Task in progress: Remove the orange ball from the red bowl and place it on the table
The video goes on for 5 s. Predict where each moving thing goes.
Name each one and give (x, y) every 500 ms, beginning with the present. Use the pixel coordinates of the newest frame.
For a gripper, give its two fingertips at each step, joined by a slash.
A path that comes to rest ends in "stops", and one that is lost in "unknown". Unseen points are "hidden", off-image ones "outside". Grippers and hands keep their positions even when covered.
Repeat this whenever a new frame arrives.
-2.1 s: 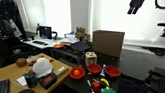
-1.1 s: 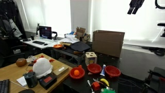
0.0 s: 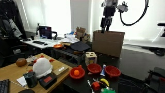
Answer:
gripper: (106, 31)/(102, 33) (96, 42)/(92, 45) (92, 50)/(88, 54) (89, 50)/(87, 54) (87, 52)/(85, 56) (84, 58)/(82, 63) (81, 65)/(79, 70) (81, 66)/(77, 72) (80, 67)/(76, 72) (78, 68)/(74, 73) (79, 68)/(74, 73)

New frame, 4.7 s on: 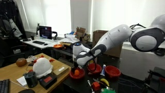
orange ball: (77, 73) (77, 72) (78, 73) (79, 70) (79, 63) (85, 58) (91, 58) (98, 62) (103, 69) (105, 75) (107, 81)
gripper: (79, 68)/(74, 73) (79, 69)/(75, 73) (80, 72)/(78, 73) (81, 70)/(80, 71) (80, 61)/(78, 63) (86, 56)/(85, 57) (92, 55)/(91, 56) (98, 60)/(97, 62) (105, 67)/(105, 69) (105, 71)/(105, 73) (108, 78)/(108, 80)

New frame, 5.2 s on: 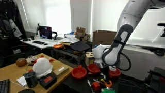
gripper: (109, 81)/(109, 83) (108, 81)/(108, 84) (107, 79)/(107, 81) (106, 80)/(106, 82) (105, 76)/(105, 83) (102, 73)/(102, 80) (98, 66)/(99, 72) (98, 55)/(99, 59) (100, 43)/(102, 46) (102, 35)/(103, 37) (101, 28)/(100, 30)

